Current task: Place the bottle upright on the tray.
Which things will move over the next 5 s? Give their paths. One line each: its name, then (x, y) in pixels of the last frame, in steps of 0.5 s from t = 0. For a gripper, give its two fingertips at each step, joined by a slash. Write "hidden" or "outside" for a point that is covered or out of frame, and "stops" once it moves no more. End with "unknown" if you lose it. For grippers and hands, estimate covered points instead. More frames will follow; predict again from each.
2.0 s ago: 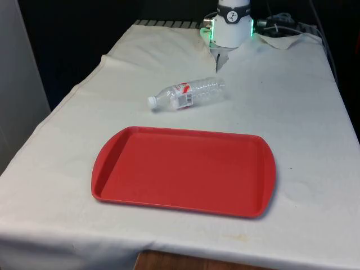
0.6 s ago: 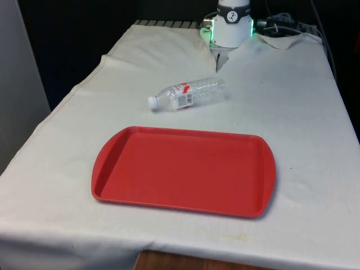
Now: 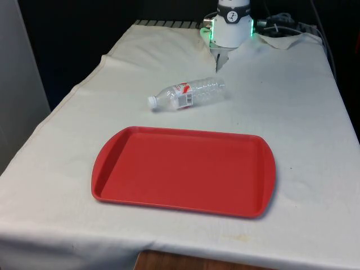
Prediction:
black robot gripper: outside outside (181, 3)/(218, 12) (175, 9)/(210, 18) (170, 13)/(203, 24) (164, 18)/(194, 30) (157, 24)/(184, 37) (150, 28)/(175, 42) (148, 32)/(171, 46) (152, 37)/(173, 50) (155, 42)/(175, 55)

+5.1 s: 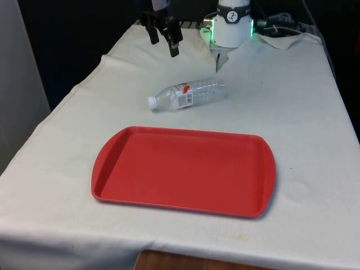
black robot gripper: (155, 43)/(175, 56) (159, 48)/(177, 61) (164, 53)/(181, 67) (167, 57)/(184, 71) (167, 63)/(184, 77) (164, 71)/(180, 86) (164, 77)/(179, 92) (169, 80)/(184, 96) (172, 84)/(187, 100) (172, 89)/(185, 105) (173, 89)/(186, 105)

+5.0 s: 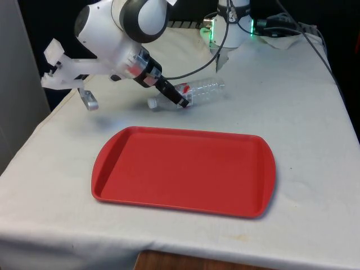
clear plastic bottle: (190, 94) (192, 93) (191, 90) (191, 84) (191, 78) (191, 72) (191, 69) (190, 66) (189, 56) (188, 44) (184, 36)
black robot gripper: (173, 89)/(186, 105) (176, 89)/(189, 105) (179, 90)/(187, 102) (179, 86)/(187, 96) (179, 80)/(187, 91) (180, 75)/(187, 86) (179, 71)/(186, 82) (178, 67)/(184, 78) (178, 56)/(184, 66) (178, 43)/(183, 52) (174, 35)/(179, 44)

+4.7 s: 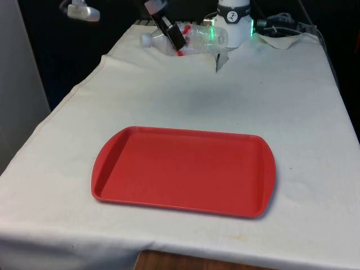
clear plastic bottle: (187, 39) (183, 34) (178, 28) (172, 26) (166, 24) (161, 25) (154, 27) (151, 30) (152, 34) (156, 39) (148, 45)
black robot gripper: (177, 38)/(182, 47) (173, 33)/(177, 42) (168, 28)/(172, 36) (163, 24)/(166, 32) (157, 22)/(159, 30) (151, 21)/(152, 29) (145, 22)/(144, 29) (141, 24)/(139, 31) (142, 27)/(140, 34) (146, 31)/(144, 38) (139, 36)/(136, 43)

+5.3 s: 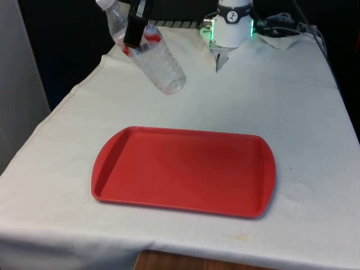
clear plastic bottle: (143, 49) (135, 54) (127, 58) (120, 61) (124, 69) (132, 78) (141, 87) (144, 93) (147, 99) (149, 105) (152, 112)
black robot gripper: (134, 39)/(130, 46) (125, 43)/(121, 50) (116, 47)/(111, 55) (110, 50)/(104, 57) (116, 59)/(110, 66) (125, 68)/(119, 76) (134, 76)/(129, 84) (138, 82)/(133, 91) (141, 88)/(136, 97) (144, 96)/(140, 105) (148, 103)/(143, 112)

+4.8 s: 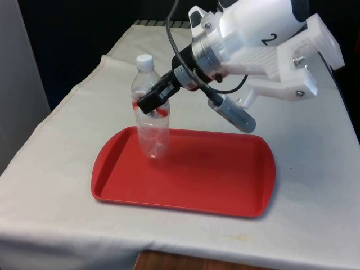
clear plastic bottle: (151, 110) (155, 116) (159, 120) (160, 123) (160, 124) (159, 123) stops
black robot gripper: (146, 101)/(141, 110) (150, 107)/(145, 116) (154, 111)/(150, 120) (155, 113)/(151, 123) (155, 114)/(151, 124) (156, 113)/(149, 124) (157, 105)/(143, 125) (159, 105)/(144, 124) (164, 104)/(151, 123) (173, 101)/(161, 120) (182, 96)/(170, 115)

